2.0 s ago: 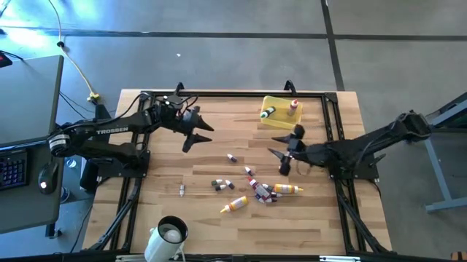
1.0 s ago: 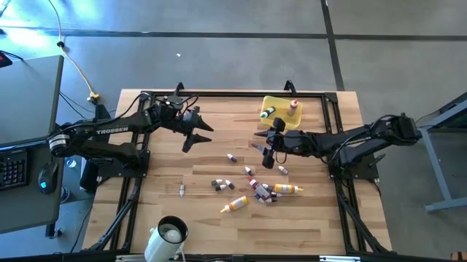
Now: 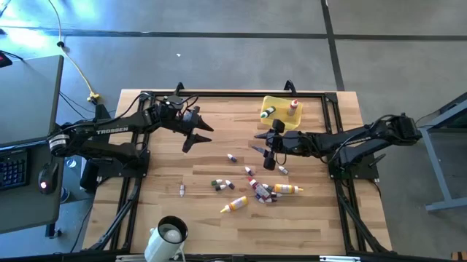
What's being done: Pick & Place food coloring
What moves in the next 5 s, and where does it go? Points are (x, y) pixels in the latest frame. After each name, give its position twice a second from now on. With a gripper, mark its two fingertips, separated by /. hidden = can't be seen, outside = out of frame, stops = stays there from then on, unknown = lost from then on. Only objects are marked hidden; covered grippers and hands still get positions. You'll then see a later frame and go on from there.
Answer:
large green food coloring bottle: (268, 112) (268, 112) (268, 112) hidden (268, 112) hidden hidden (270, 101) (276, 105) (286, 111) (292, 114)
robot's right gripper: (252, 147)/(255, 138) (256, 131)/(259, 122) (263, 119)/(264, 110) (267, 114)/(265, 106) (268, 117)/(266, 108) (266, 118)/(264, 111) (265, 117)/(264, 112) (267, 104)/(268, 98) (276, 110)/(277, 105) (285, 113)/(287, 109) (292, 116)/(295, 112)

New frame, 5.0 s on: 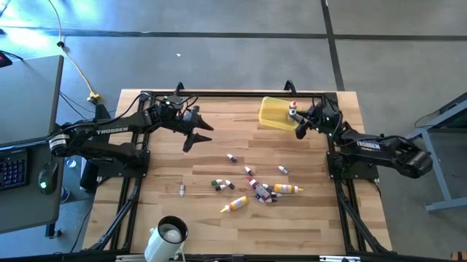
large yellow food coloring bottle: (287, 188) (287, 188) (287, 188) (287, 188) (287, 188) (287, 188) (287, 189) (286, 189) (282, 186) (279, 159) (287, 121)
small maroon food coloring bottle: (271, 200) (271, 200) (271, 200) (271, 200) (271, 200) (271, 200) (271, 200) (271, 201) (271, 206) (270, 214) (269, 218)
robot's right gripper: (292, 116)/(295, 112) (294, 117)/(297, 114) (290, 121)/(294, 116) (289, 113)/(295, 106) (279, 128)/(281, 118) (290, 185)/(288, 176) (294, 195)/(291, 186) (295, 195)/(292, 186) (289, 192)/(287, 187) (288, 159)/(287, 153) (300, 127)/(301, 121)

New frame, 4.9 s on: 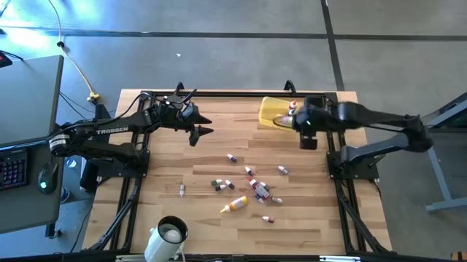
robot's left gripper: (212, 122)/(214, 130) (212, 123)/(214, 130) (212, 123)/(214, 130) (212, 123)/(214, 130) (212, 123)/(214, 130) (210, 118)/(213, 125) (217, 119)/(218, 124) (233, 117)/(233, 117) (235, 117)/(235, 117) (238, 131)/(237, 136) (245, 159)/(243, 166)
robot's right gripper: (298, 127)/(299, 121) (303, 122)/(302, 117) (307, 122)/(305, 117) (306, 122)/(303, 116) (307, 121)/(305, 115) (308, 115)/(307, 111) (280, 109)/(280, 108) (286, 118)/(286, 118) (273, 146)/(273, 146) (265, 158)/(265, 152) (267, 140)/(268, 134)

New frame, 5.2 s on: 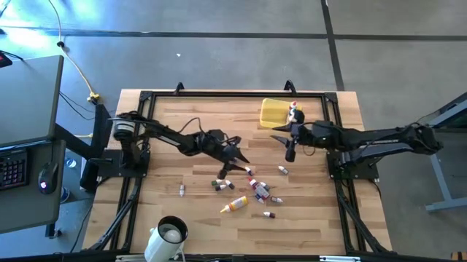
robot's left gripper: (250, 165)/(247, 172) (255, 180)/(252, 186) (254, 180)/(251, 186) (253, 181)/(250, 186) (255, 181)/(251, 186) (254, 182)/(251, 187) (257, 178)/(255, 181) (255, 160)/(254, 161) (261, 177)/(258, 183) stops

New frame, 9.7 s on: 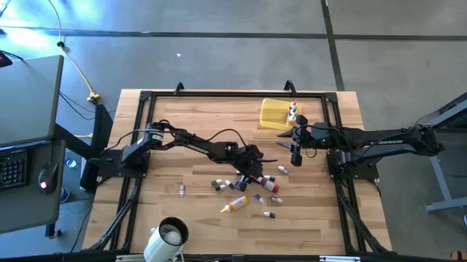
large red food coloring bottle: (267, 183) (268, 169) (269, 154) (270, 139) (271, 122) (271, 108) (265, 108) (262, 111) stops
robot's left gripper: (262, 180)/(260, 184) (262, 168)/(260, 173) (262, 141)/(260, 146) (267, 138)/(265, 143) (262, 127)/(261, 132) (265, 103)/(262, 108) (261, 104)/(258, 107) (261, 109)/(257, 113) stops
robot's right gripper: (276, 143)/(277, 136) (276, 143)/(277, 136) (275, 148)/(275, 142) (273, 147)/(274, 141) (278, 143)/(278, 137) (287, 140)/(287, 134) (287, 141)/(287, 135) (287, 141)/(287, 135) (287, 142)/(287, 135) (284, 133)/(286, 127) (271, 116)/(272, 114)

